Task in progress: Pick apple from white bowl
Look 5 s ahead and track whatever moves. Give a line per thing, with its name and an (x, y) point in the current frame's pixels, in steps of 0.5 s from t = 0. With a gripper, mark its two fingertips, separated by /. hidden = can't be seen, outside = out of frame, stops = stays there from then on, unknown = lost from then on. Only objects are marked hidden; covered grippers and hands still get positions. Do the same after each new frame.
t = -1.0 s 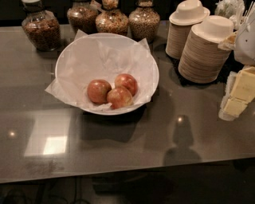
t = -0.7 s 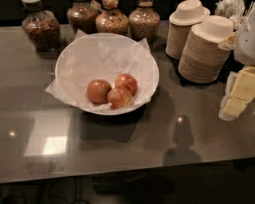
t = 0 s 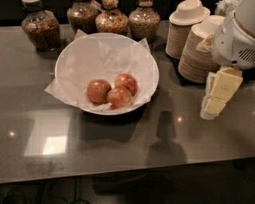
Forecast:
robot gripper with yellow fingers: (207, 116)/(198, 48) (183, 114)/(172, 49) (178, 111)/(171, 46) (148, 93)/(144, 31) (131, 87)/(125, 29) (119, 86)/(114, 38) (108, 81)/(107, 56) (105, 82)/(104, 60) (104, 91)/(102, 59) (101, 93)/(101, 63) (99, 96)/(99, 66)

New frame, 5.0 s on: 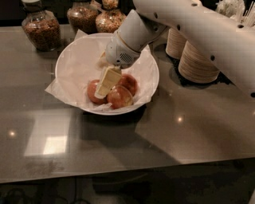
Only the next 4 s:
red apple: (99, 92) (99, 92) (100, 92) (100, 91) (100, 91) (100, 90) (99, 84) (97, 76) (105, 64)
red-yellow apple: (120, 98) (120, 98) (120, 98) (121, 98) (121, 98) (121, 98) (119, 98) (114, 99) (109, 98)
robot gripper with yellow fingers: (99, 96)/(99, 66) (98, 99)/(98, 72) (98, 101)/(98, 75) (98, 102)/(98, 78) (98, 101)/(98, 78) (98, 100)/(98, 79) (98, 95)/(97, 73) (98, 87)/(95, 64) (107, 76)/(101, 50)

